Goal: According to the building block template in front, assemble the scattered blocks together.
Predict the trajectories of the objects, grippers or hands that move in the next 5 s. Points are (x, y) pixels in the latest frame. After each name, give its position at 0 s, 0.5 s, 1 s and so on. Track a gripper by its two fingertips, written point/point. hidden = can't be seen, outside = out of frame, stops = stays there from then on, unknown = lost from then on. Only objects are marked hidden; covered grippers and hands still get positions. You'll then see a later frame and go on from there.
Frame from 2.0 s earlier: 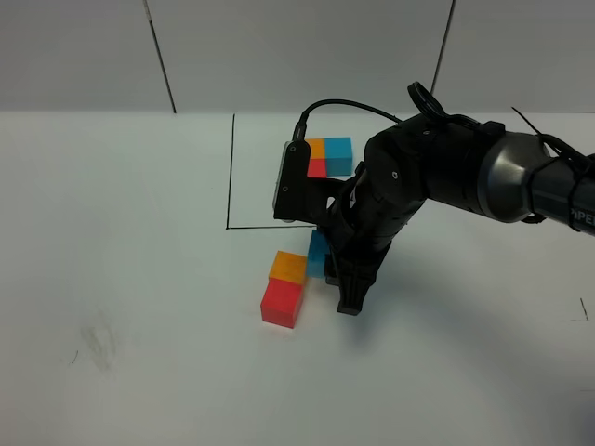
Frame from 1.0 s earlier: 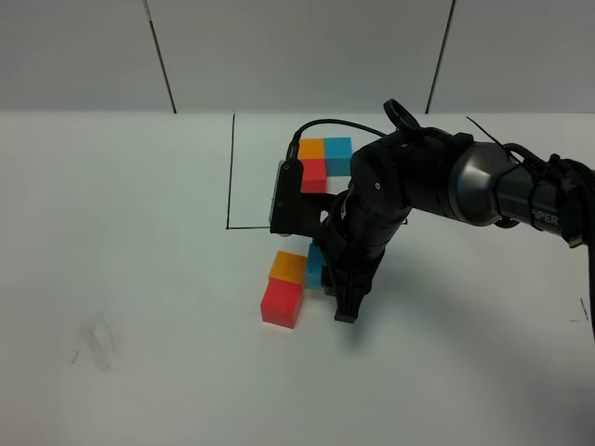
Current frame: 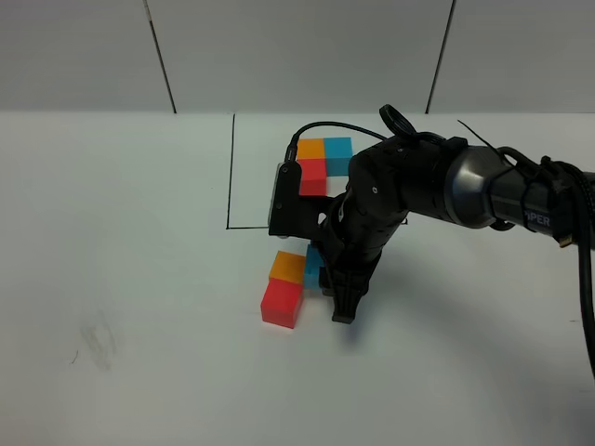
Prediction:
blue cube: (323, 269) (321, 265) (321, 270) (322, 275) (322, 279) stops
black robot gripper: (324, 285)/(330, 259) (322, 282)/(328, 256) (322, 286)/(329, 260) (322, 291)/(330, 265) (322, 295)/(330, 269) stops

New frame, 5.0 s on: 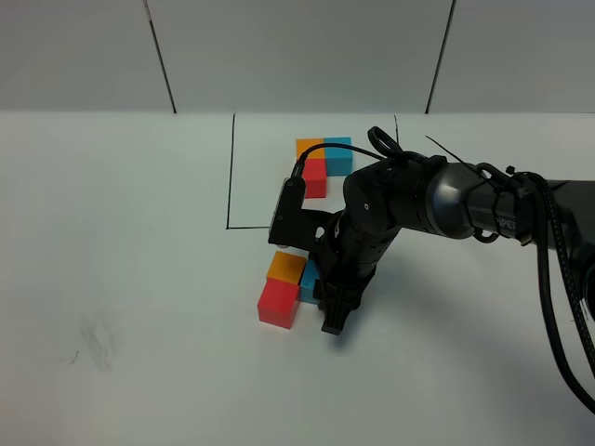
black robot gripper: (318, 296)/(325, 270) (316, 293)/(323, 267) (313, 292)/(320, 266) (309, 292)/(319, 263) (306, 300)/(322, 254) (316, 293)/(333, 245) (353, 250)/(367, 207) (432, 226)/(442, 185) (529, 253)/(545, 204) outside outside

